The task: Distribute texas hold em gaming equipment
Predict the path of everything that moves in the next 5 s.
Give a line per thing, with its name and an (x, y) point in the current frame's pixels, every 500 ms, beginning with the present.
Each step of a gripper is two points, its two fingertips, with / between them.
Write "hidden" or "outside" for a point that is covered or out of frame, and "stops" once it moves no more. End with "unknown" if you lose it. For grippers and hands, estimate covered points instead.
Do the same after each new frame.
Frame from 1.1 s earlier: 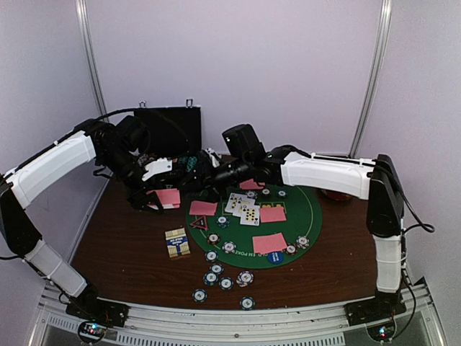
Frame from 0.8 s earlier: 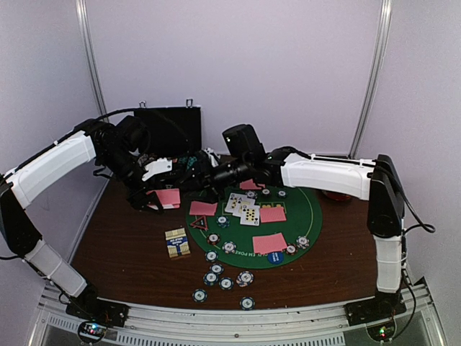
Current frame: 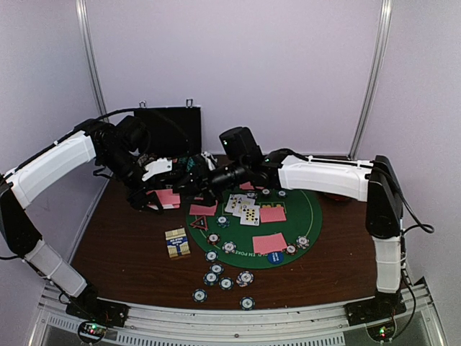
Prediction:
red-backed playing card: (164, 197) (161, 195) (160, 195) (172, 195) (174, 195) (174, 195) (174, 194) (183, 192) (239, 181) (269, 203) (272, 218)
deck of red-backed cards: (163, 200) (163, 200) (163, 200) (163, 200) (163, 200) (163, 200) (163, 200) (163, 200) (161, 206) (149, 214) (144, 231)
robot's left gripper: (162, 196)/(162, 212) (162, 196)/(162, 212) (162, 196)/(162, 212) (160, 195)/(160, 212) (161, 195)/(161, 211) (161, 195)/(161, 212) (162, 195)/(161, 212) (161, 195)/(161, 212) (159, 202)/(159, 218) (144, 212)/(145, 227) (140, 229)/(142, 244)
robot's right gripper: (174, 191)/(182, 201) (170, 186)/(174, 193) (172, 194)/(172, 194) (199, 187)/(199, 187) (226, 178)/(230, 190) (187, 193)/(193, 207) (181, 191)/(184, 201) (185, 194)/(185, 194) (245, 184)/(245, 184) (275, 212)/(275, 212) (278, 218)/(289, 225)

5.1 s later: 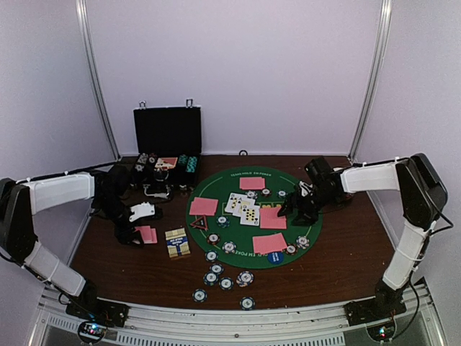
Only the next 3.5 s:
deck of red-backed cards: (143, 235) (145, 246) (147, 255) stops
robot's left gripper: (141, 230)/(142, 246) (145, 240)/(146, 255) (145, 222)/(148, 245) (121, 181)/(138, 198) (122, 201)/(141, 208) (122, 201)/(142, 208) (120, 197)/(141, 204) (120, 196)/(140, 203)
robot's right gripper: (278, 215)/(292, 223) (278, 199)/(299, 211) (290, 186)/(313, 196) (341, 179)/(369, 182) (362, 187)/(389, 194) (357, 190)/(382, 196) (347, 188)/(371, 190) (346, 187)/(370, 189)

